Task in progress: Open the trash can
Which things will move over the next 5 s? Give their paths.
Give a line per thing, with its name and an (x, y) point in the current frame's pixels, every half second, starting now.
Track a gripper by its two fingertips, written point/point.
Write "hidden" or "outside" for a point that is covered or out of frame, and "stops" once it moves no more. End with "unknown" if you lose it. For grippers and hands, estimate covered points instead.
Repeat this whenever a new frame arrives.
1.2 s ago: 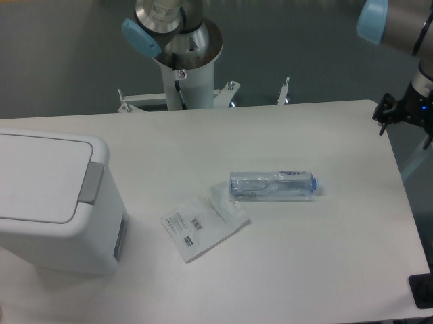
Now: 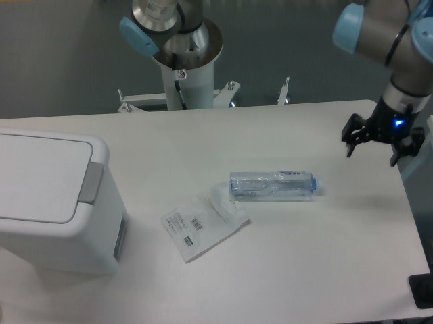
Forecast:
gripper: (394, 160)/(352, 152) (334, 193)/(292, 185) (283, 196)/(238, 192) (244, 200)/(198, 196) (196, 201)/(145, 195) (154, 196)/(101, 186) (145, 194)/(93, 184) (147, 197)/(96, 186) (148, 197)/(98, 187) (147, 196)/(97, 186) (216, 194)/(165, 186)

